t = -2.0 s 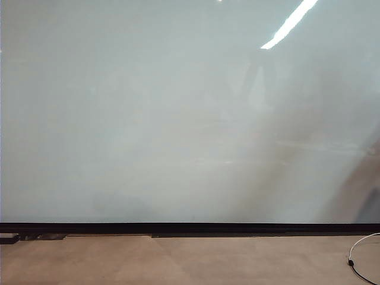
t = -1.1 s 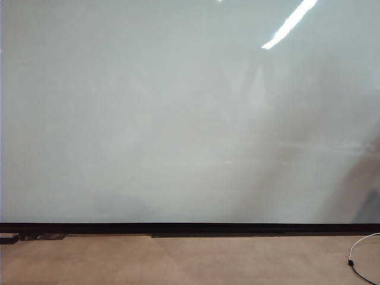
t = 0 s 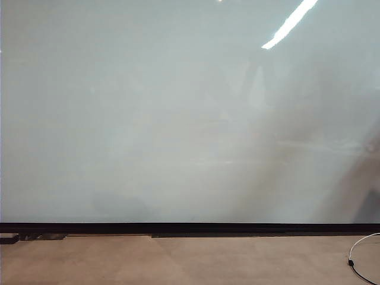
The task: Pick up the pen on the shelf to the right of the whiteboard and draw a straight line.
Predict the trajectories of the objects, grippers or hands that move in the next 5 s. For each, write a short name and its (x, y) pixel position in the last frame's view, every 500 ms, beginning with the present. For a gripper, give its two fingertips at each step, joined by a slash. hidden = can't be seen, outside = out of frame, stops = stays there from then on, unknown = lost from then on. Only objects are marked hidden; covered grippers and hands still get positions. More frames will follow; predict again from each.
white marker pen: hidden hidden hidden hidden hidden hidden (286, 94) (236, 108) (201, 124) (188, 111) (177, 115)
robot's right gripper: outside outside outside outside outside outside (297, 74)/(299, 75) (241, 115)/(243, 115) (204, 111)/(206, 111) (200, 106)/(201, 107) (195, 111)/(196, 111)

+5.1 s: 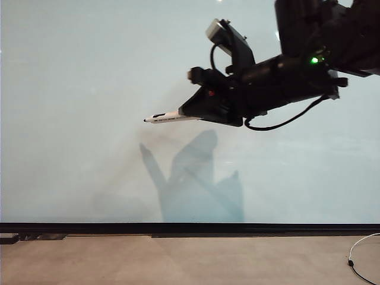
white marker pen: (174, 116) (185, 119) (191, 118) (217, 122) (252, 123) (293, 117) (325, 114) (340, 100) hidden hidden hidden
robot's right gripper: (184, 111)/(186, 112) (192, 113)/(194, 113) (196, 116)/(198, 116) (230, 115)/(232, 115) (260, 119)/(262, 119) (305, 106)/(307, 106) (342, 100)/(345, 100) (354, 87)/(356, 87) outside outside outside

